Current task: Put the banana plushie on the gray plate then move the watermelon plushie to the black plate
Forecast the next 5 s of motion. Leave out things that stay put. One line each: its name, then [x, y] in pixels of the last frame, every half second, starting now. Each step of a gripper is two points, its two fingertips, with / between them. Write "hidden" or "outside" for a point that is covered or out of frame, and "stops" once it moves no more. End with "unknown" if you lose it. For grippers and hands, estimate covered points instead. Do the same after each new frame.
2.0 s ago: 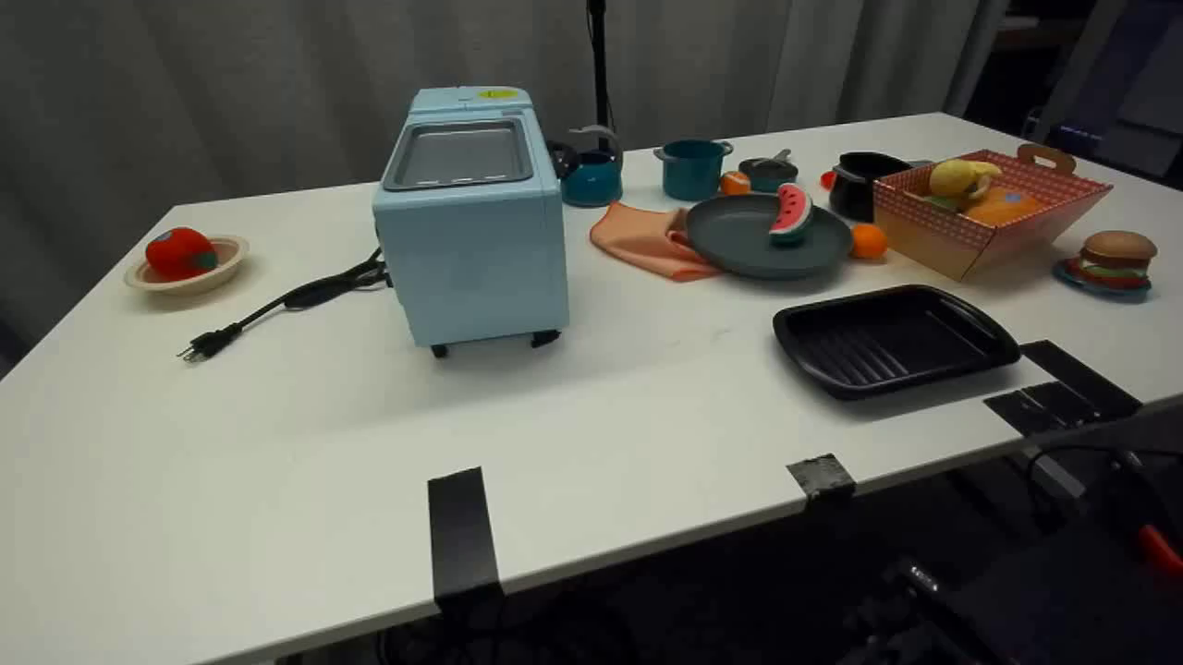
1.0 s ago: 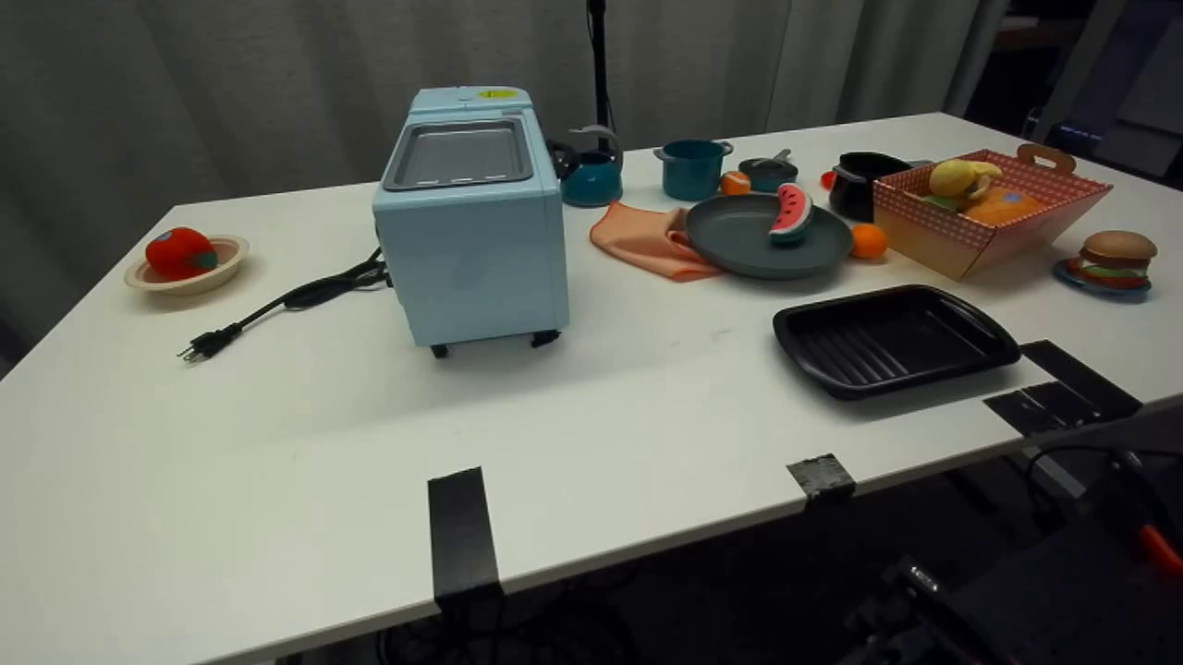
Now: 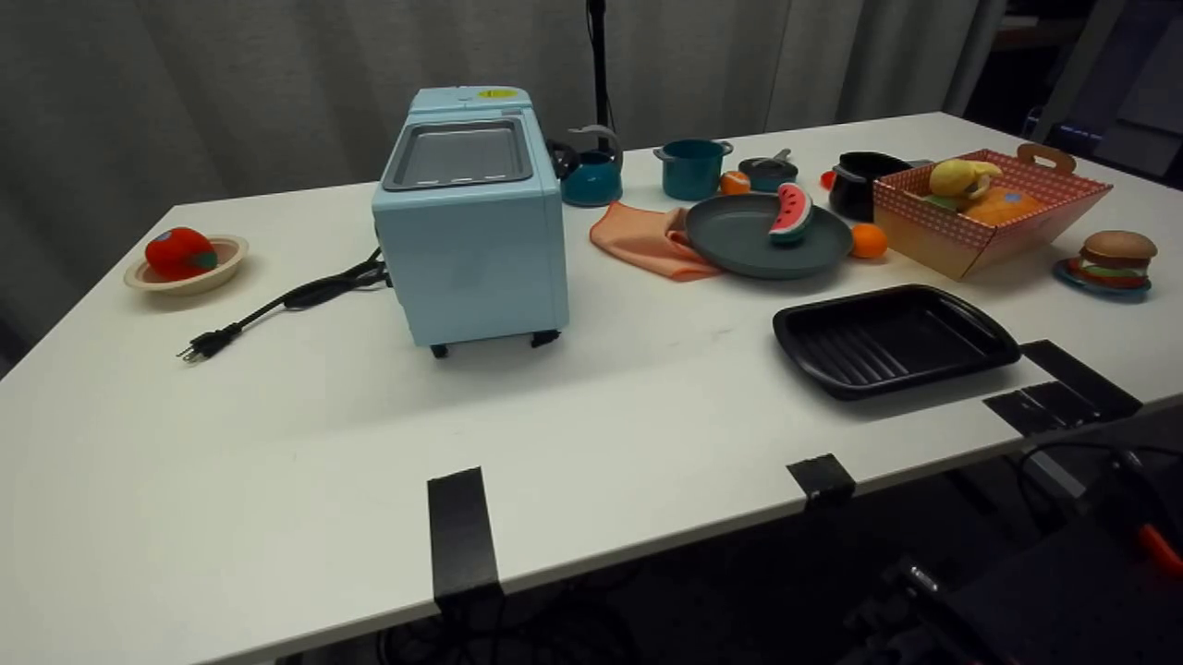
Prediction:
yellow banana plushie: [961, 181] [961, 181] [961, 181] [961, 181] [961, 181] [961, 181] [961, 181] [958, 186] [960, 178] [942, 142] [892, 108]
black robot gripper: outside outside outside [944, 47]/[1016, 40] [939, 92]/[1012, 84] [939, 140]/[1013, 131] [925, 164]/[994, 155] [931, 181]/[977, 175] [943, 172]/[964, 168] [931, 133]/[942, 130] [884, 100]/[895, 98]

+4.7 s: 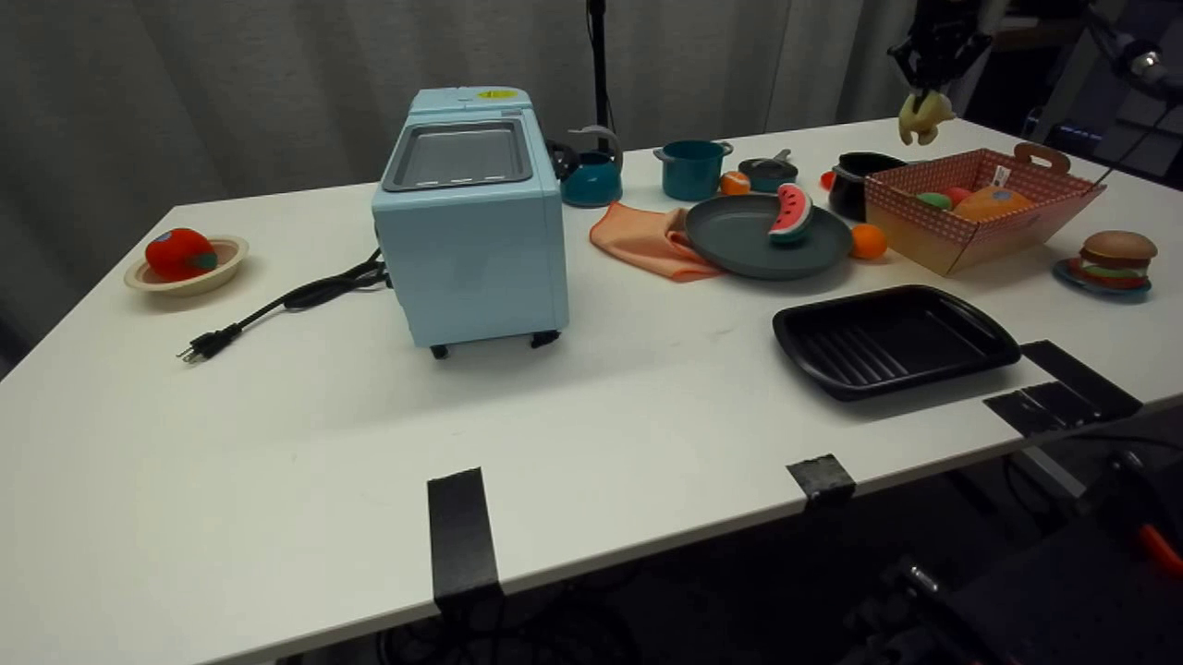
yellow banana plushie: [924, 116] [864, 101] [815, 123] [770, 148] [763, 172] [744, 199] [730, 235] stops
black robot gripper: [915, 107]/[926, 105] [856, 93]/[867, 91] [808, 116]/[819, 114] [763, 142]/[774, 140] [754, 166]/[765, 164] [737, 177]/[760, 170] [735, 170]/[785, 154] [757, 156]/[816, 142] [770, 158]/[830, 143] [767, 165]/[826, 151] [761, 173]/[817, 163]

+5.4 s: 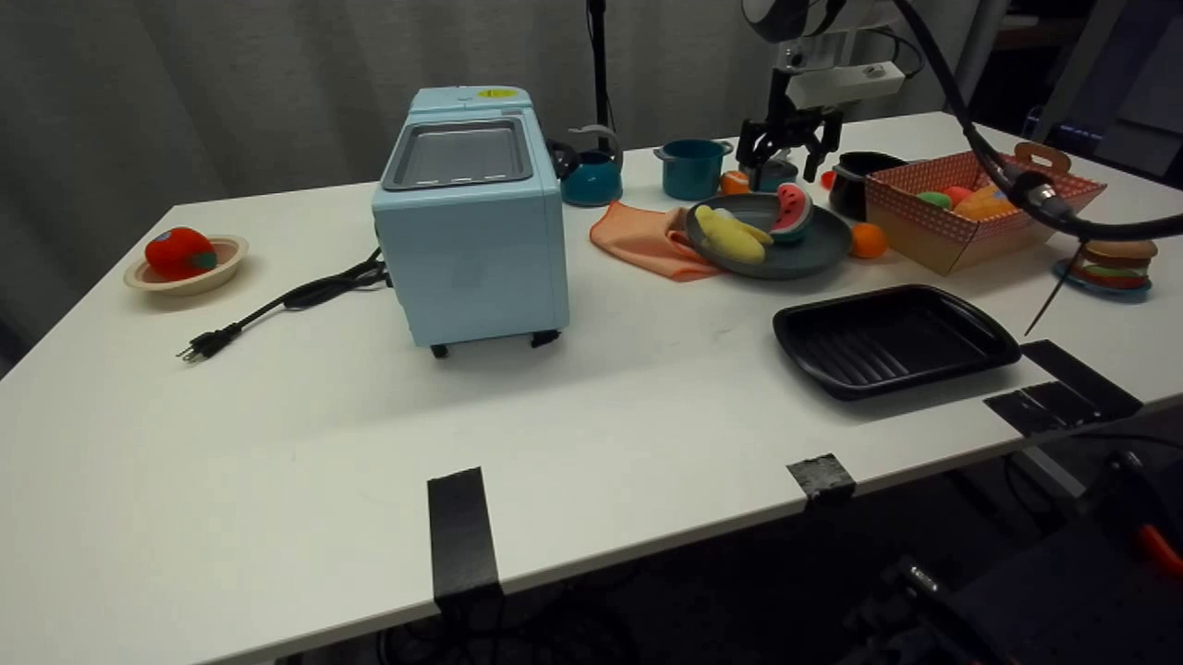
yellow banana plushie: [730, 235] [730, 235] [730, 235] [736, 235] [743, 236] [749, 240] [755, 247] stops
watermelon slice plushie: [791, 212] [796, 214] [795, 206] [790, 215] [785, 227] [804, 235] [851, 240] [886, 254] [896, 278] [916, 306] [927, 311]
black robot gripper: [754, 188]/[808, 181] [765, 218]/[815, 207] [783, 200]/[805, 196] [780, 207]/[796, 203] [773, 218]/[787, 213] [791, 225]/[804, 220] [838, 229]/[851, 225] [872, 243]/[886, 237] [875, 259]/[899, 253] [879, 251]/[942, 240] [889, 205]/[965, 194]

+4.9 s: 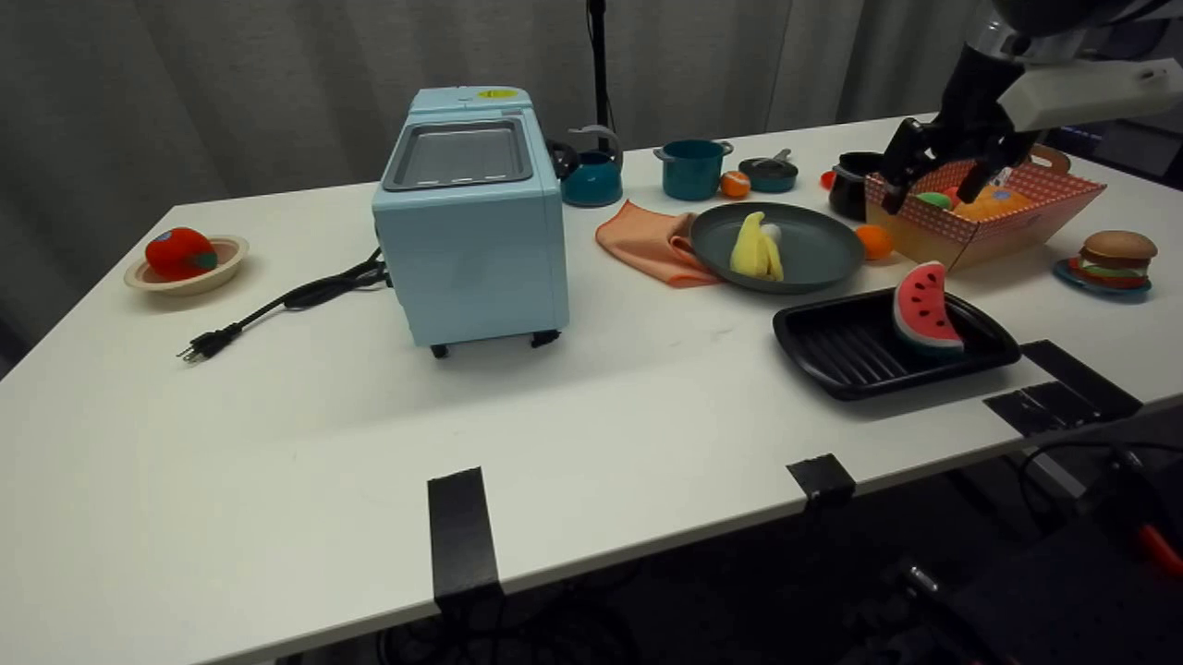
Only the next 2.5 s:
black robot gripper: [889, 212]/[965, 201] [889, 157]/[965, 148] [891, 135]/[967, 127] stops

